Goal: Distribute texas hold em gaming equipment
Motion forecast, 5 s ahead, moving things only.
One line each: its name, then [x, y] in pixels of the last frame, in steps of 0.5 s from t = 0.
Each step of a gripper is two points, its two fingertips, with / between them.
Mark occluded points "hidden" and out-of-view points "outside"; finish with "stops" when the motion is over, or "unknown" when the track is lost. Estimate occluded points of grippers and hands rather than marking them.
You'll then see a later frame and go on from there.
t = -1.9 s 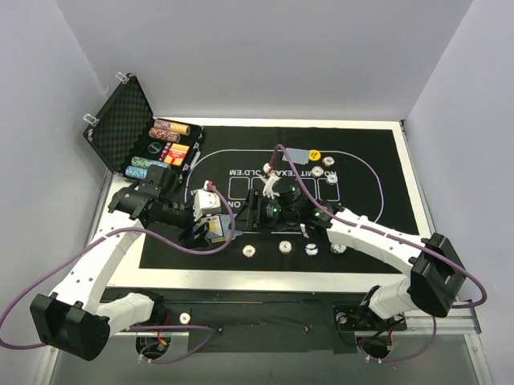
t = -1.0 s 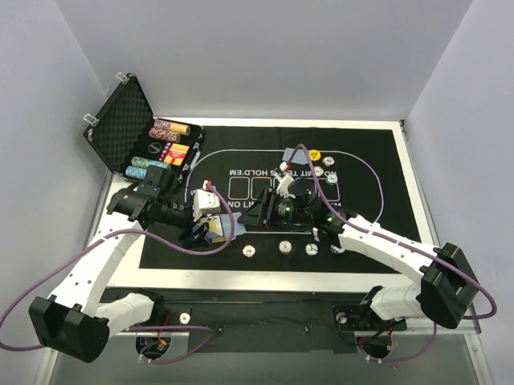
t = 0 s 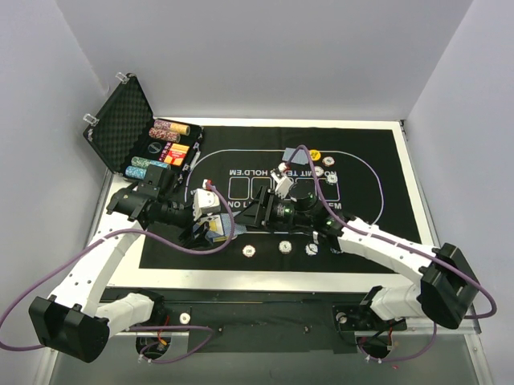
right gripper: [234, 218]/[235, 221] [220, 214]/[222, 218] [216, 210]/[217, 214] [216, 212]/[218, 216] [217, 215]/[219, 219] [218, 216]/[220, 220] [224, 213]/[226, 219] [233, 206]/[236, 216] [236, 209]/[238, 219] [239, 213]/[241, 221] [242, 211]/[244, 220]

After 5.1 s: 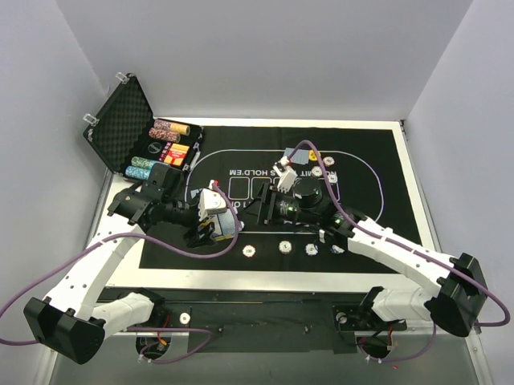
blue-backed playing card: [226, 224] [226, 224] [232, 220] [236, 219] [240, 218] [241, 211] [237, 192] [233, 174] [221, 172] [209, 184] [209, 190]
right gripper: [243, 209]/[245, 219] [233, 215]/[234, 225] [239, 217]/[241, 221] [246, 216]/[247, 220] [252, 215]/[253, 218] [255, 207]/[255, 210] [250, 189]/[251, 192] [246, 170]/[246, 173] [233, 167]/[234, 170] [220, 177]/[222, 181] [229, 171]/[232, 179]

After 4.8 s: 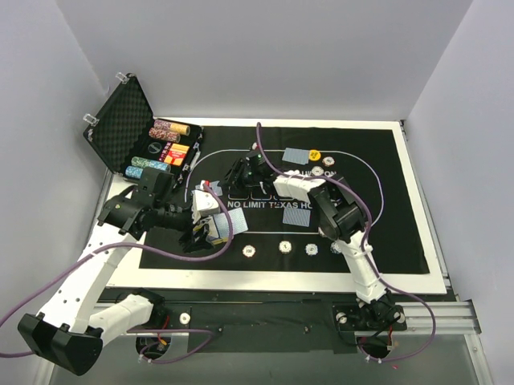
blue-backed playing card: [233, 222] [231, 223] [232, 224] [232, 223] [238, 221] [258, 199] [285, 158] [295, 144] [295, 155] stops
right gripper: [222, 178]/[225, 186] [242, 157]/[247, 165] [240, 194]/[243, 203] [234, 212]/[236, 218] [241, 216]/[242, 220] [262, 196]/[263, 199] [288, 155]/[290, 157] [297, 141]/[299, 143] [299, 151]/[302, 155] [303, 152]/[309, 162] [289, 155]/[296, 165]

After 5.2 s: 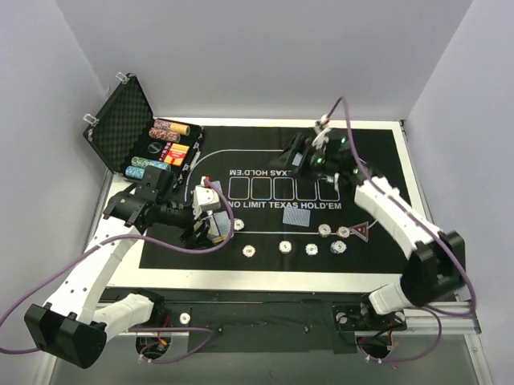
blue-backed playing card: [220, 225] [220, 225] [222, 224] [227, 223] [232, 222] [233, 222] [234, 222] [234, 223] [244, 216] [268, 205] [295, 218]
right gripper: [273, 160]/[280, 169] [246, 194]/[249, 206] [229, 209]/[230, 221] [231, 212]/[233, 219] [233, 215]/[235, 218] [242, 210]/[244, 215] [246, 208]/[249, 216] [239, 222]/[241, 226] [248, 217]/[250, 220] [274, 207]/[275, 209] [297, 218]/[298, 221]

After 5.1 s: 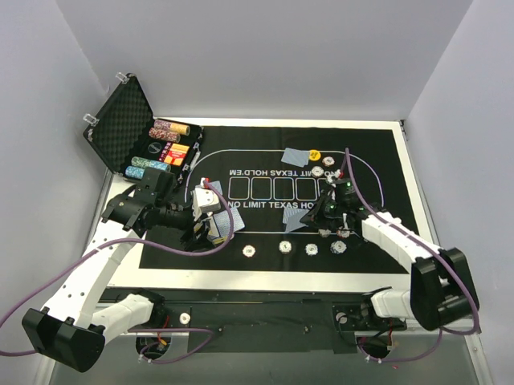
blue-backed court card: [230, 221] [230, 221] [230, 221] [230, 221] [230, 221] [230, 221] [240, 217] [256, 201] [266, 178] [267, 180] hidden
right gripper: [300, 220]/[301, 222] [302, 218]/[305, 222] [304, 211]/[311, 220] [280, 210]/[286, 218] [255, 213]/[258, 219] [230, 215]/[232, 220] [243, 212]/[244, 216] [263, 195]/[264, 198] [269, 172]/[271, 174] [256, 177]/[259, 177] [235, 186]/[239, 186]

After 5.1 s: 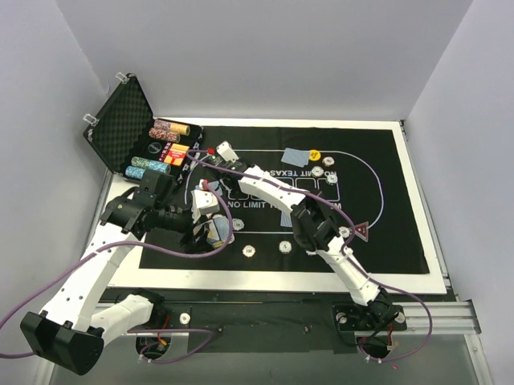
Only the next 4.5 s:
blue-backed playing card: [295, 218] [295, 218] [295, 218] [302, 225] [310, 232] [313, 235] stops
blue-backed playing card: [296, 216] [296, 216] [296, 216] [305, 221] [313, 226] [316, 228] stops
right gripper: [230, 188]/[235, 188] [229, 189]/[240, 188] [252, 185]/[264, 185] [269, 200]/[281, 202] [286, 215]/[297, 219] [279, 209]/[289, 215] [247, 195]/[253, 204] [231, 208]/[234, 216] [231, 212]/[234, 218] [232, 216]/[234, 220]

